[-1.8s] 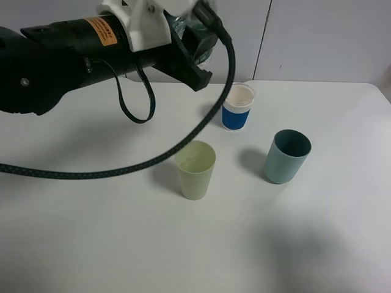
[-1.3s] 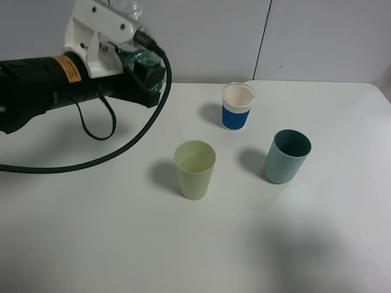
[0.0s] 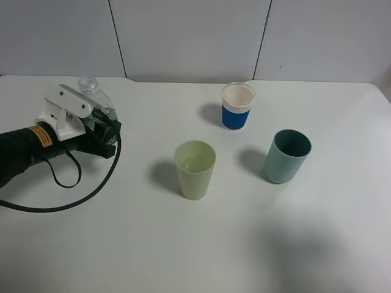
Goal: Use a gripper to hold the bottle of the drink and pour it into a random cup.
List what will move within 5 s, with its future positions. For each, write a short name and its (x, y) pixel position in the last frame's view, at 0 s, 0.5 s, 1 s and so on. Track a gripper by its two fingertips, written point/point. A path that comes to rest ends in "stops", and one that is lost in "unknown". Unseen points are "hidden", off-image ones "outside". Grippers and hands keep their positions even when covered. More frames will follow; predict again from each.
clear plastic bottle with green label: (100, 114) (104, 121) (108, 129) (111, 133) stops
black robot gripper: (120, 127)/(114, 114) (126, 133)/(117, 120) (132, 139)/(121, 125) (135, 142)/(123, 127) (136, 141)/(122, 126) (121, 143)/(98, 128) (105, 141)/(70, 130) (86, 120)/(43, 117) (66, 65)/(30, 54) outside outside

